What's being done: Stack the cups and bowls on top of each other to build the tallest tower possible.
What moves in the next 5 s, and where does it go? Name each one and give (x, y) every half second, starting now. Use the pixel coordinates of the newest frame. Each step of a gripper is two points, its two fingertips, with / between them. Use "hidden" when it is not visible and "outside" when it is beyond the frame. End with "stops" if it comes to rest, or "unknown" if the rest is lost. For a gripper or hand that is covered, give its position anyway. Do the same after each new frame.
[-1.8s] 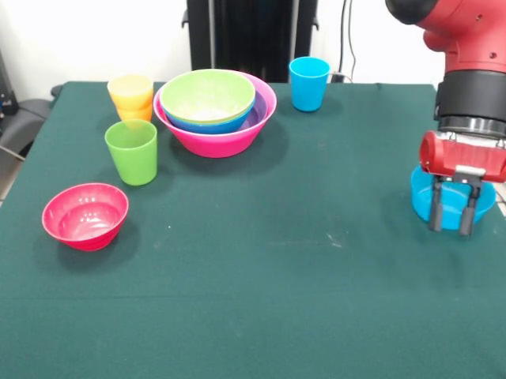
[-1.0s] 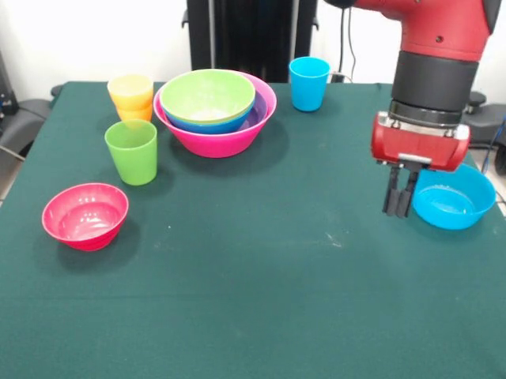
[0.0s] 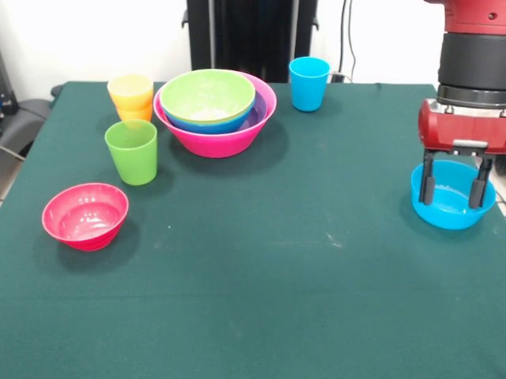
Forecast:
gripper: (468, 207)/(431, 204) (480, 208)/(444, 205) (472, 209)/(437, 207) (453, 222)/(421, 220) (431, 236)/(402, 234) (428, 238)/(399, 237) (441, 220)/(411, 219) (458, 189)/(425, 188) (454, 169)/(423, 168) (451, 161)/(423, 161) (432, 167)/(407, 168)

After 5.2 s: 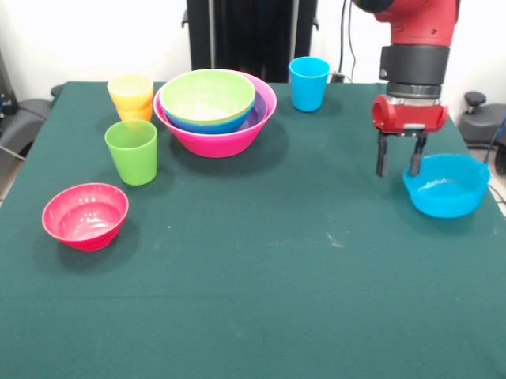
small light blue bowl: (447, 185) (410, 160) (400, 156) (416, 169) (432, 181) (436, 184) (434, 183) (411, 175) (423, 179) (432, 187) (431, 193)
gripper: (407, 176)/(384, 176) (385, 177)/(363, 176) (383, 175)/(362, 173) (389, 172)/(367, 169) (411, 168)/(386, 164) (418, 163)/(391, 158) (412, 178)/(384, 175) (392, 190)/(368, 187) (392, 190)/(383, 189) (394, 188)/(391, 187) (397, 182)/(397, 182)

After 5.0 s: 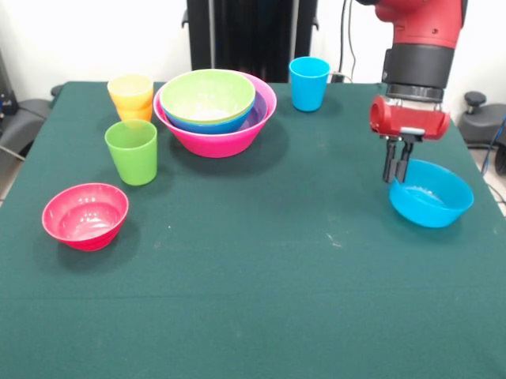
small light blue bowl: (431, 193) (388, 164) (380, 141) (393, 124) (378, 100) (351, 82) (334, 67) (304, 48) (298, 32) (312, 29) (281, 32)
gripper: (397, 182)/(397, 182) (359, 148)/(359, 148) (353, 128)/(353, 128) (366, 106)/(366, 106) (339, 80)/(339, 80) (326, 68)/(326, 68) (314, 54)/(314, 54) (274, 33)/(274, 33) (269, 14)/(269, 14) (282, 12)/(282, 12) (251, 17)/(251, 17)

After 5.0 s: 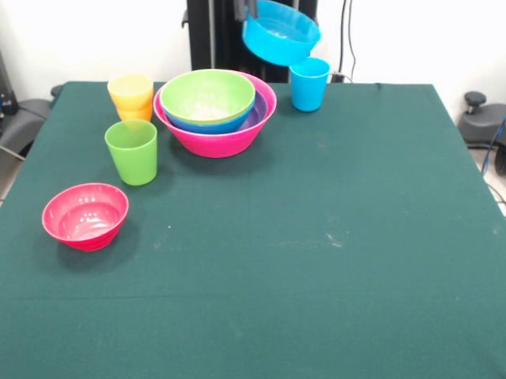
small light blue bowl: (281, 32) (247, 36) (231, 51) (209, 106) stops
gripper: (253, 17)/(253, 17) (210, 21)/(210, 21) (212, 24)/(202, 26) (227, 21)/(199, 25) (234, 18)/(205, 21) (267, 26)/(238, 31) (286, 49)/(253, 56) (311, 83)/(273, 93) (358, 134)/(316, 148) (342, 179)/(298, 196) (294, 192)/(251, 209)

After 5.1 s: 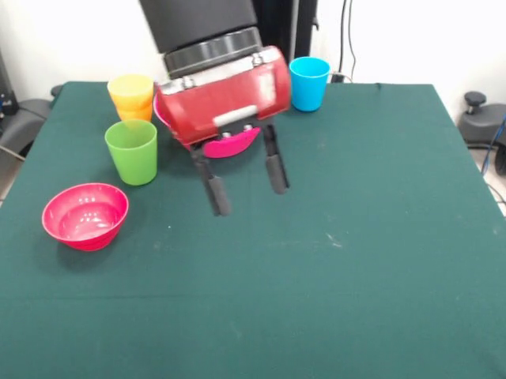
gripper: (283, 191)/(239, 208) (221, 179)/(179, 194) (205, 172)/(166, 185) (210, 171)/(172, 184) (219, 173)/(182, 187) (207, 167)/(170, 180) (190, 151)/(153, 158) (197, 153)/(161, 159) (170, 152)/(133, 158) (163, 157)/(126, 162) (185, 176)/(152, 185)

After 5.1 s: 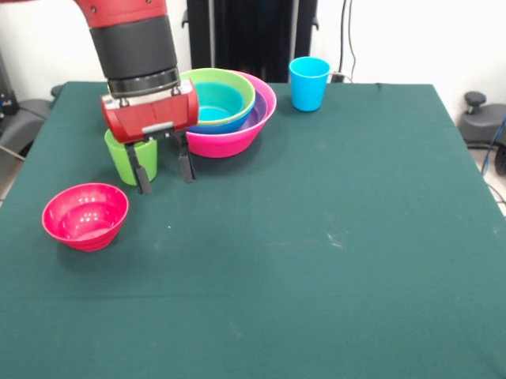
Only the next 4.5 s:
gripper: (190, 181)/(157, 189) (182, 185)/(150, 194) (151, 172)/(115, 178) (169, 187)/(133, 195) (181, 220)/(148, 230) (166, 221)/(135, 230) (137, 195)/(103, 203) (135, 184)/(99, 191) (183, 201)/(151, 210) (189, 175)/(159, 182)

